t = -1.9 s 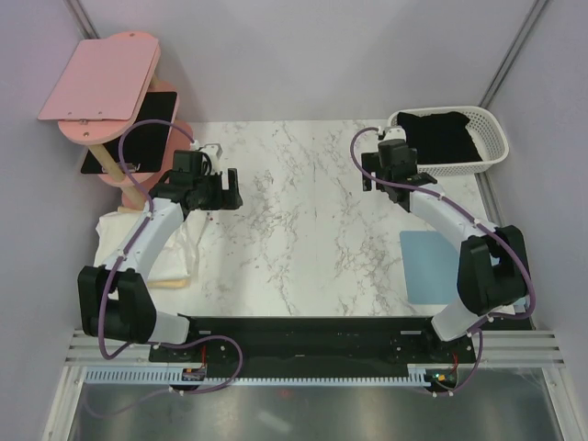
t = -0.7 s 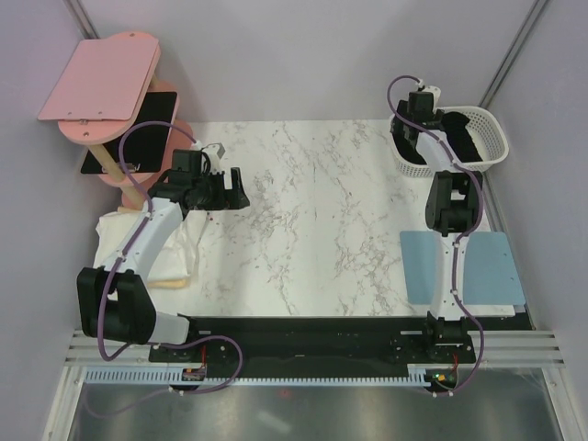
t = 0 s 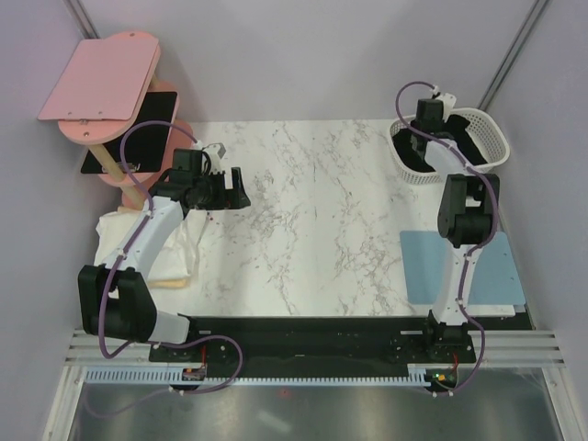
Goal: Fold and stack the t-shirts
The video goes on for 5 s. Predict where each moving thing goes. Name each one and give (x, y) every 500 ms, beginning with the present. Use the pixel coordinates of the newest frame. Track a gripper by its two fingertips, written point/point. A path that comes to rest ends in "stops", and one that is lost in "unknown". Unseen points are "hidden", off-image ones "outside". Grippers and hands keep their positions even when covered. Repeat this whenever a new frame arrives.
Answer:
black t-shirt: (439, 141) (439, 120) (399, 115) (318, 201) (302, 218) (291, 228) (288, 229) (288, 228) (290, 225) (325, 193) (332, 203)
robot's left gripper: (222, 203)/(249, 203) (222, 203)/(249, 202) (217, 199)/(245, 198) (211, 195)/(240, 195) (224, 202)/(251, 200) (252, 227)/(275, 223) (236, 231)/(264, 227) (225, 252)/(253, 246) (248, 243)/(248, 243) (342, 186)/(342, 186) (310, 134)/(310, 134)
robot's right gripper: (427, 137)/(427, 137) (460, 88)/(460, 88) (375, 66)/(375, 66) (289, 172)/(289, 172) (275, 236)/(299, 227) (300, 205)/(328, 198) (316, 207)/(344, 202) (315, 216)/(343, 210) (324, 217)/(353, 212) (366, 203)/(397, 207) (390, 199)/(421, 208)

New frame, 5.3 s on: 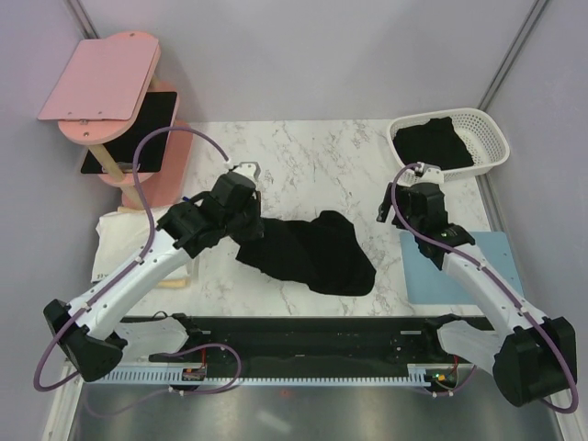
black t-shirt: (308, 253) (302, 251) (290, 240) (287, 239) (287, 237) (296, 226) (307, 211) (313, 199) stops
robot's left gripper: (263, 225)/(263, 225) (258, 213)/(258, 213) (241, 186)/(241, 186) (248, 186)/(248, 186) (241, 197)/(241, 197) (217, 194)/(217, 194) (246, 187)/(246, 187) (228, 179)/(255, 173) (235, 205)/(263, 202) (238, 210)/(266, 207) (249, 217)/(276, 215)
robot's right gripper: (380, 208)/(410, 213) (354, 256)/(375, 253) (320, 261)/(342, 253) (308, 284)/(329, 271) (323, 273)/(323, 273) (351, 236)/(351, 236) (367, 189)/(367, 189) (358, 172)/(387, 172) (351, 200)/(369, 205) (352, 223)/(353, 224) (349, 201)/(349, 201)

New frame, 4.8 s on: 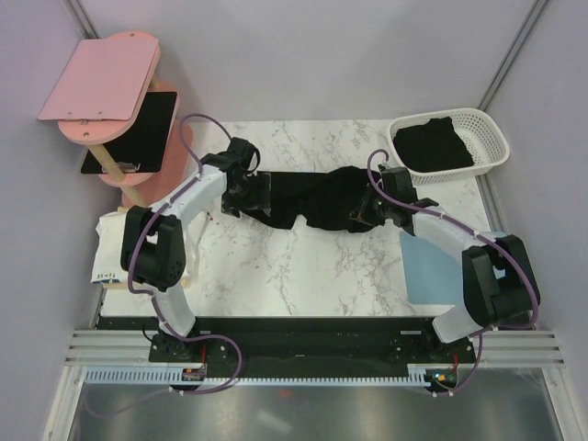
black t-shirt: (313, 198) (316, 199) (318, 196) (307, 199) (297, 231) (300, 231) (304, 227) (322, 204) (330, 189) stops
robot's left gripper: (241, 215)/(269, 213) (269, 219)/(278, 218) (244, 186)/(244, 186) (206, 178)/(206, 178) (193, 246)/(227, 241) (209, 258)/(239, 253) (228, 259)/(255, 251) (231, 244)/(259, 237) (237, 235)/(264, 227) (271, 244)/(296, 244) (264, 232)/(289, 237)
robot's right gripper: (350, 216)/(350, 216) (348, 196)/(348, 196) (362, 174)/(362, 174) (388, 165)/(388, 165) (389, 185)/(389, 185) (384, 191)/(384, 191) (378, 179)/(378, 179) (378, 125)/(378, 125) (384, 103)/(384, 103) (379, 90)/(379, 90) (377, 99)/(377, 99)

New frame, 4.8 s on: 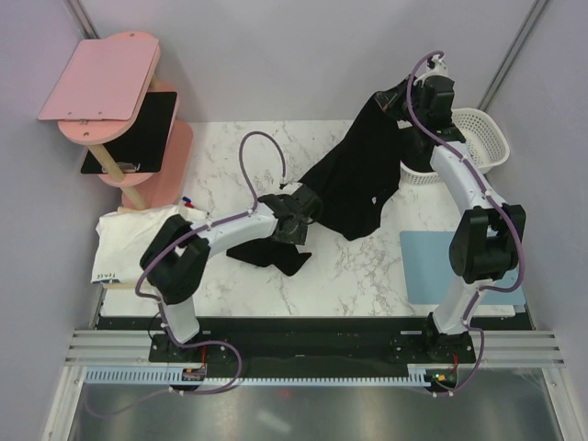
black t-shirt: (334, 188) (331, 191) (328, 194) (324, 197) (318, 198) (315, 199) (314, 201) (312, 202) (311, 202) (307, 200) (310, 203)
robot's left gripper: (267, 235)/(293, 239) (246, 235)/(269, 241) (225, 233)/(248, 237) (221, 247)/(241, 251) (223, 241)/(223, 241) (233, 210)/(250, 214) (224, 221)/(254, 217) (226, 226)/(254, 221) (229, 230)/(247, 228) (232, 209)/(232, 209) (195, 158)/(195, 158)
robot's right gripper: (377, 96)/(377, 96) (378, 102)/(378, 102) (378, 105)/(378, 105) (379, 107)/(379, 107) (381, 108)/(381, 108) (384, 114)/(384, 114) (383, 119)/(383, 119) (383, 119)/(383, 119) (383, 121)/(383, 121) (384, 122)/(384, 122) (420, 121)/(420, 121)

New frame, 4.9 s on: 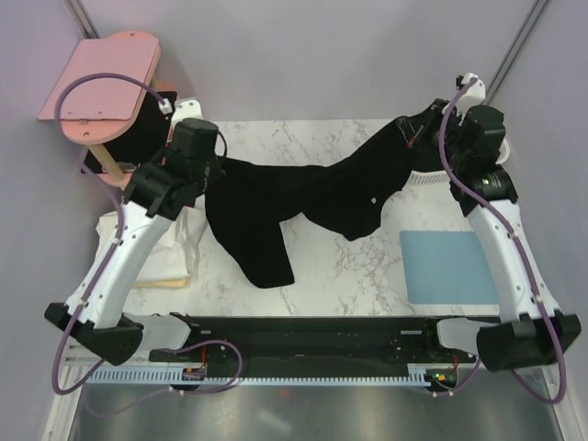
black t-shirt: (302, 197) (336, 221) (325, 240) (305, 231) (300, 218) (300, 218) (300, 225) (301, 234) stops
robot's left gripper: (207, 162)/(207, 162) (150, 160)/(150, 160) (126, 145)/(126, 145) (200, 150)/(200, 150) (201, 140)/(201, 140) (197, 159)/(197, 159) (190, 186)/(190, 186) (189, 196)/(189, 196) stops
robot's right gripper: (401, 120)/(401, 120) (498, 142)/(498, 142) (505, 136)/(505, 136) (389, 116)/(389, 116) (362, 114)/(362, 114) (362, 125)/(362, 125) (371, 140)/(371, 140) (372, 191)/(372, 191) (372, 190)/(372, 190) (372, 170)/(372, 170) (367, 186)/(367, 186)

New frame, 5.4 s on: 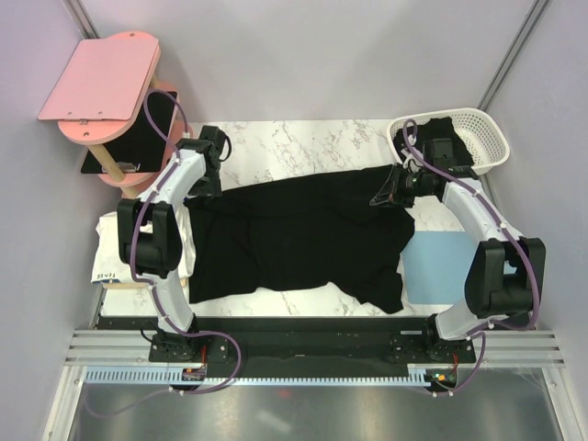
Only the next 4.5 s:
robot's left gripper: (174, 201)/(204, 201) (184, 184)/(215, 184) (224, 180)/(224, 180) (226, 184)/(226, 184) (224, 185)/(224, 185) (222, 209)/(228, 209) (224, 224)/(224, 224) (230, 177)/(230, 177) (225, 193)/(225, 193) (220, 193)/(220, 193)
robot's right gripper: (371, 203)/(373, 204) (368, 198)/(391, 205) (360, 182)/(360, 182) (374, 180)/(374, 180) (389, 180)/(389, 180) (383, 175)/(383, 175) (372, 170)/(372, 170) (365, 176)/(365, 176) (362, 180)/(362, 180) (362, 180)/(362, 180)

